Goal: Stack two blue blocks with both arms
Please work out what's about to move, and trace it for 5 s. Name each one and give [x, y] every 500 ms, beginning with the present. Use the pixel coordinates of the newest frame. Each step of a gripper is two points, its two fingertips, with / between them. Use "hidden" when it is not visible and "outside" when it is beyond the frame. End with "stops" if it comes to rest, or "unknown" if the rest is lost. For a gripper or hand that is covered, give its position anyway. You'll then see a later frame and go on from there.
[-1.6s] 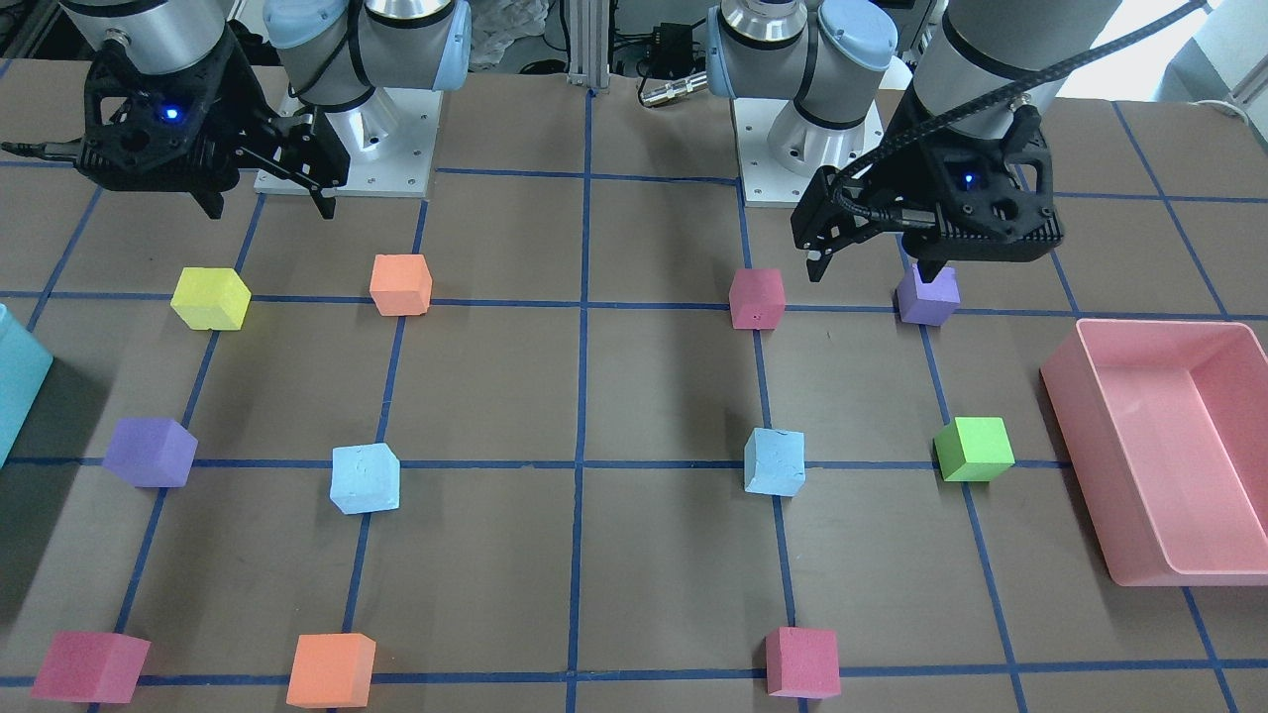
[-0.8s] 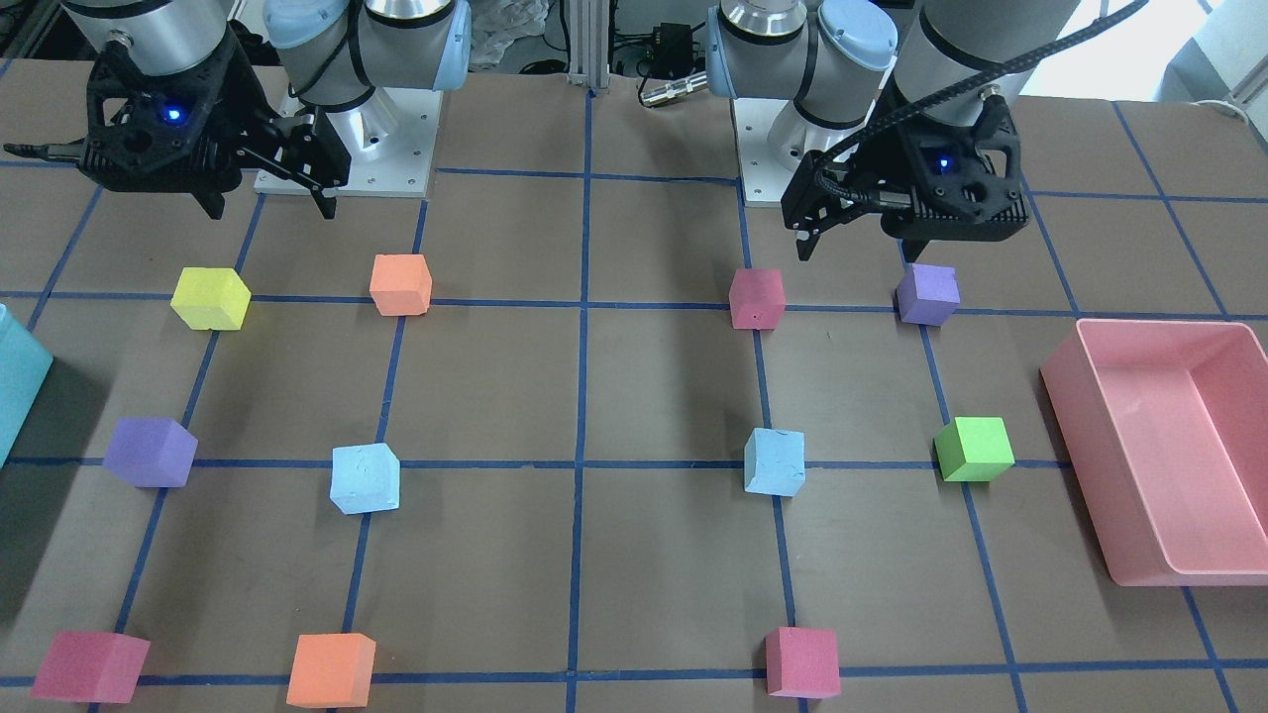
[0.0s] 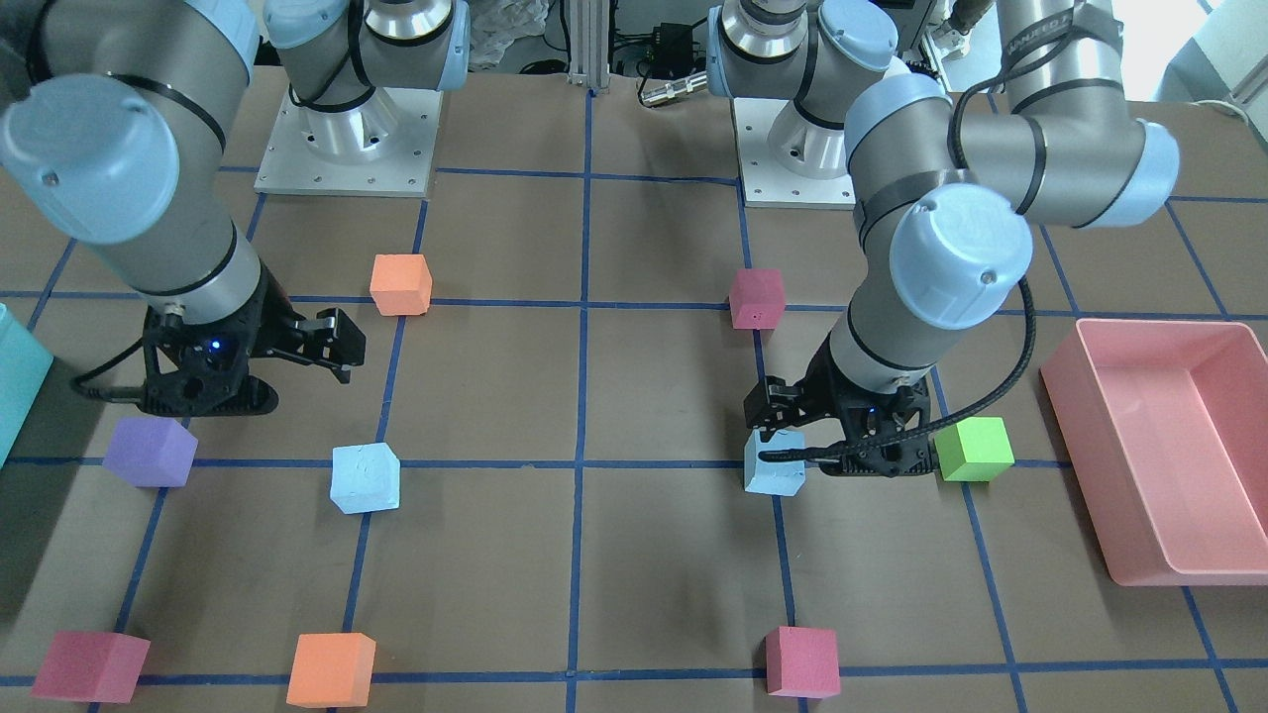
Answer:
light blue block: [365, 477] [365, 477] [365, 477] [365, 477] [375, 483] [428, 511] [480, 540] [514, 546] [541, 545] [568, 545] [576, 544]
light blue block: [775, 461] [775, 461] [775, 461] [775, 461] [774, 462] [771, 466] [768, 470] [769, 474] [771, 477] [774, 480] [749, 494]
robot's left gripper: [844, 433]/[763, 434] [806, 456]/[733, 459] [814, 459]/[744, 463] [806, 460]/[737, 463] [791, 463]/[743, 464] [777, 466]/[735, 467] [780, 471]/[737, 472] [786, 474]/[743, 475] stops
robot's right gripper: [343, 374]/[249, 376] [361, 463]/[274, 478] [379, 477]/[300, 491] [396, 465]/[322, 479] [387, 474]/[334, 484] [397, 497]/[352, 503] [486, 531]/[441, 531] [560, 545]/[516, 543] [585, 541]/[543, 539] [592, 542]/[550, 541] [611, 542]/[544, 541]

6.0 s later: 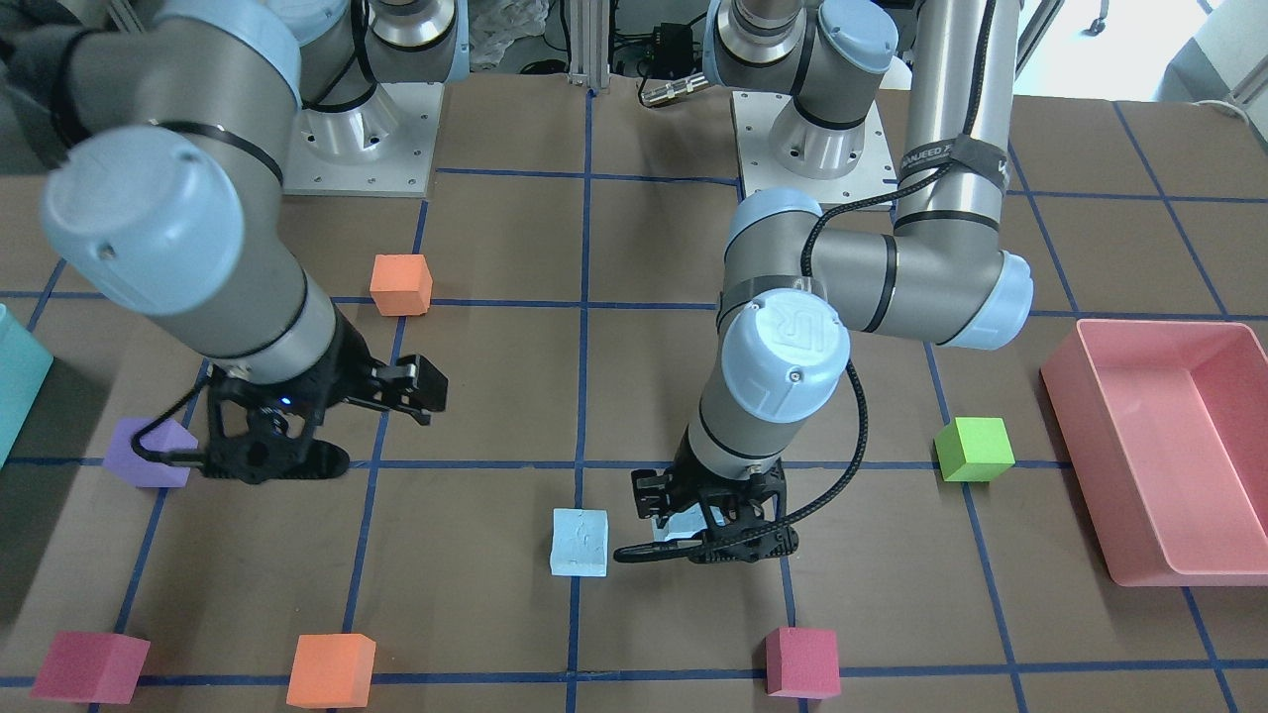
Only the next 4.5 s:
light blue block: [684, 527] [612, 536] [596, 535] [585, 533] stops
robot's left gripper: [707, 514]/[660, 519] [639, 537]/[590, 544] [615, 532]/[567, 538] [613, 525]/[566, 531] [609, 527]/[562, 533] [611, 529]/[557, 536] [628, 522]/[543, 533] [797, 491]/[699, 492] [929, 379]/[836, 373] [920, 300]/[829, 294]
robot's right gripper: [423, 416]/[327, 415] [338, 303]/[243, 301] [329, 265]/[231, 261] [336, 238]/[237, 234] stops

